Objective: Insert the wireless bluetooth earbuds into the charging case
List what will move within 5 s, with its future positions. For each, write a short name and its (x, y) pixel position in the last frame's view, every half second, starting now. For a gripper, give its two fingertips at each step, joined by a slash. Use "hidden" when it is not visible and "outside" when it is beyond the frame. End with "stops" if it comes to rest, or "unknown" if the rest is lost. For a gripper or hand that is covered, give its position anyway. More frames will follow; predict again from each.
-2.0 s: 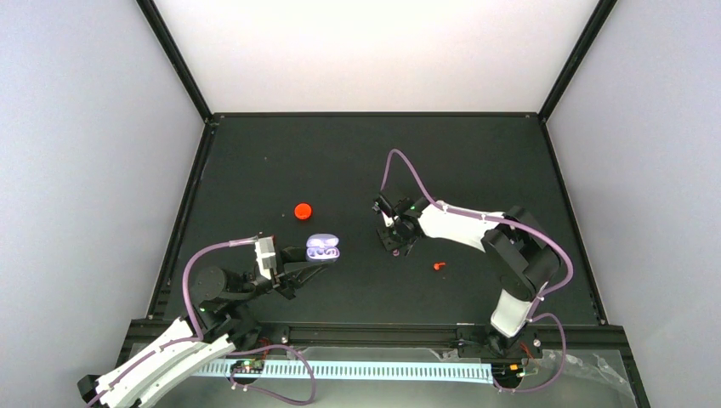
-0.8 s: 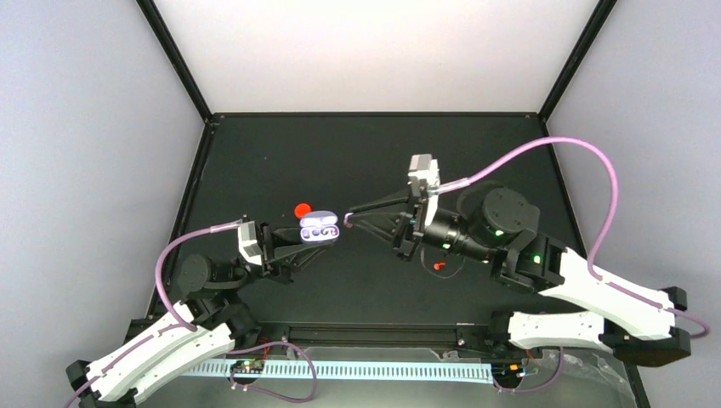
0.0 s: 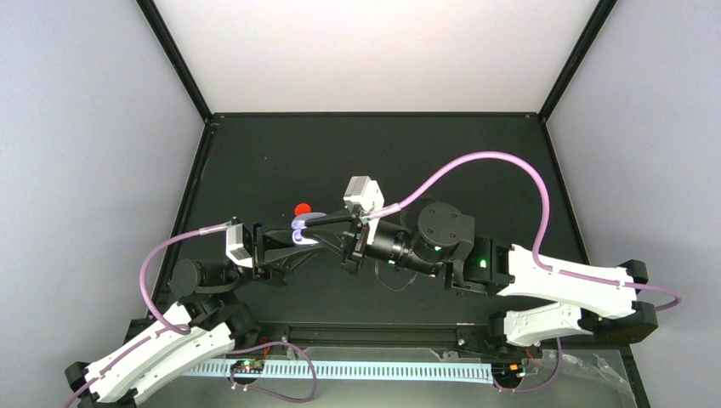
right gripper: (304, 223)/(303, 233) (301, 224)/(299, 234) (297, 225)/(295, 234) (295, 226)/(293, 234) (298, 227)/(295, 235) (302, 227)/(299, 236) (305, 227)/(301, 237) (314, 222)/(307, 238) (319, 215)/(311, 234) (305, 221)/(301, 231) (304, 225)/(301, 232)

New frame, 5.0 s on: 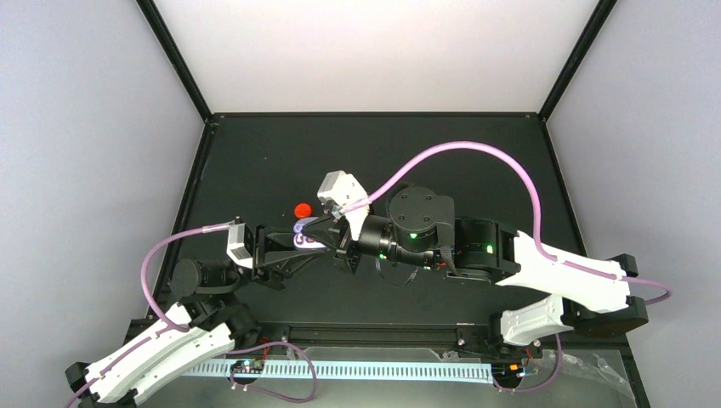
right gripper: (304, 225)/(301, 232) (306, 227)/(303, 233) (315, 220)/(308, 235) (326, 213)/(313, 237) (336, 206)/(318, 239) (340, 202)/(318, 238) (343, 199)/(317, 236) (344, 195)/(312, 234) stops

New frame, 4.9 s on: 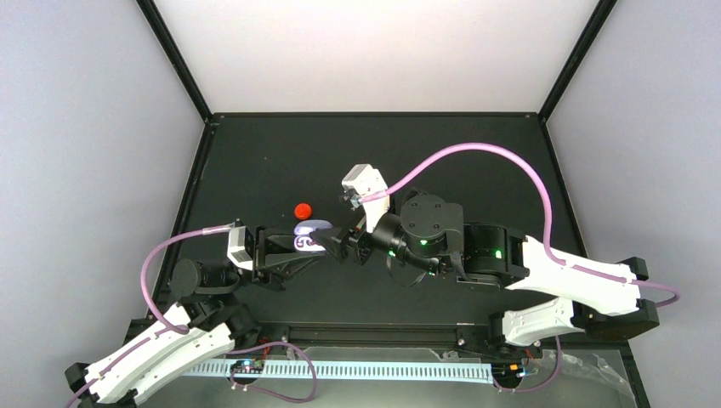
lavender charging case: (313, 236) (312, 238) (310, 236) (311, 236) (312, 238) (312, 239) (312, 239) (313, 240) (313, 243) (311, 252) (317, 252)
purple earbud: (303, 242) (302, 245) (300, 243) (300, 243) (301, 244) (301, 246) (301, 246) (301, 248) (302, 251) (301, 258) (301, 261)
left gripper: (321, 238)/(323, 256) (320, 240)/(322, 258) (318, 239)/(320, 256) (319, 238)/(321, 255) (320, 240)/(321, 258) (320, 241)/(321, 260) (320, 242)/(321, 260) (320, 243)/(322, 261) (321, 246)/(321, 264) (319, 255)/(318, 272) (326, 253)/(324, 269)
right gripper: (339, 197)/(309, 233) (337, 198)/(306, 234) (332, 202)/(303, 237) (345, 192)/(315, 231) (341, 194)/(309, 238) (332, 198)/(300, 243) (333, 196)/(299, 240) (334, 196)/(299, 239) (342, 191)/(307, 232) (367, 173)/(333, 209) (349, 203)/(328, 242)

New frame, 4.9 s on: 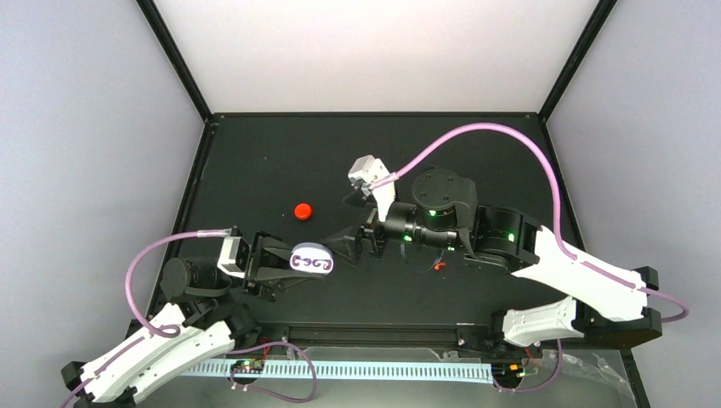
lavender charging case: (311, 258) (343, 229) (374, 200) (383, 192) (380, 200) stops
left gripper: (320, 259)/(318, 276) (350, 228)/(350, 243) (379, 197)/(383, 209) (387, 187)/(392, 198) (384, 191)/(390, 203) (345, 195)/(351, 210) (315, 197)/(319, 214) (319, 190)/(321, 208) (320, 187)/(321, 206) (324, 194)/(323, 215) (335, 214)/(334, 232)
right gripper: (344, 201)/(320, 241) (369, 214)/(359, 246) (394, 228)/(399, 251) (404, 235)/(415, 255) (408, 236)/(419, 256) (402, 234)/(413, 254) (397, 235)/(409, 256) (396, 236)/(408, 257) (395, 238)/(407, 259) (394, 238)/(407, 259) (387, 240)/(399, 260)

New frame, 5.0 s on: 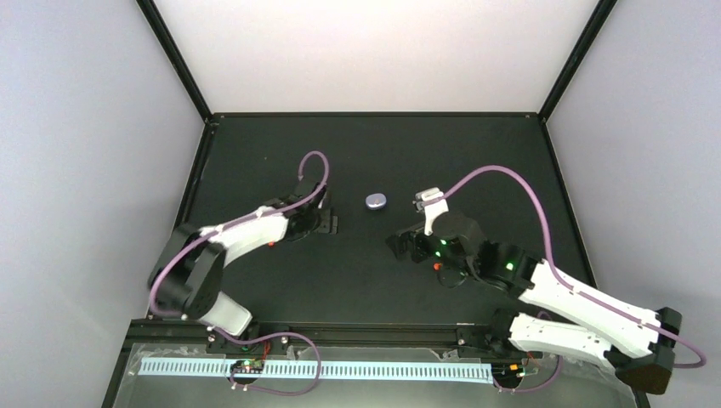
orange charging case: hidden (321, 215) (321, 215) (320, 219) hidden (318, 222) (318, 222) (320, 225) (334, 230) (359, 237) (380, 242)
left gripper: (336, 215)/(335, 233) (300, 228)/(291, 249) (295, 239)/(285, 261) (294, 240)/(284, 264) (293, 240)/(282, 264) (292, 240)/(282, 265) (292, 240)/(282, 265) (293, 240)/(281, 265) (303, 239)/(292, 262) (330, 237)/(324, 252) (354, 235)/(353, 243)
right gripper: (386, 240)/(399, 260) (324, 200)/(328, 222) (299, 186)/(302, 209) (300, 198)/(303, 222) (298, 212)/(312, 235) (300, 209)/(327, 231) (303, 216)/(326, 229) (307, 227)/(328, 228) (324, 235)/(341, 232) (354, 244)/(366, 234) (379, 251)/(387, 235)

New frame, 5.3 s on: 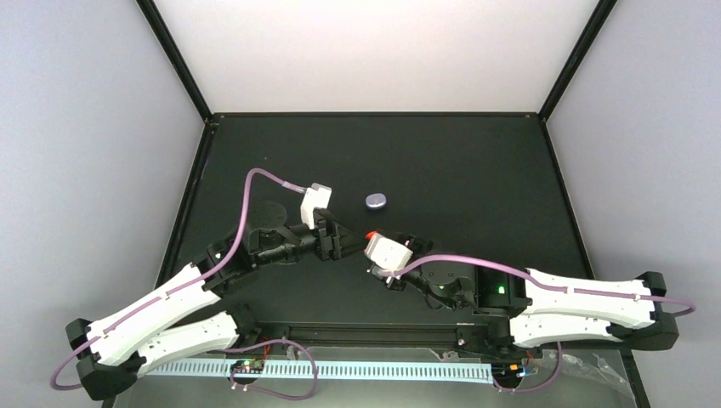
orange charging case: (376, 242) (370, 241) (368, 240) (350, 236) (316, 229) (315, 245) (320, 256) (323, 259) (322, 261) (320, 266) (319, 271)
left gripper: (364, 239)/(363, 248) (366, 236)/(365, 249) (364, 234)/(363, 250) (348, 231)/(349, 247) (319, 226)/(322, 239) (321, 241)/(321, 256) (325, 252)/(324, 269) (325, 256)/(322, 274) (322, 260)/(320, 278) (322, 265)/(320, 282) (322, 270)/(320, 287)
right gripper: (373, 251)/(382, 234) (365, 249)/(375, 232) (363, 249)/(382, 228) (367, 232)/(375, 232) (375, 199)/(354, 242) (355, 204)/(331, 258) (347, 207)/(322, 261) (354, 202)/(325, 253) (363, 200)/(336, 248) (386, 222)/(375, 257) (409, 244)/(415, 266)

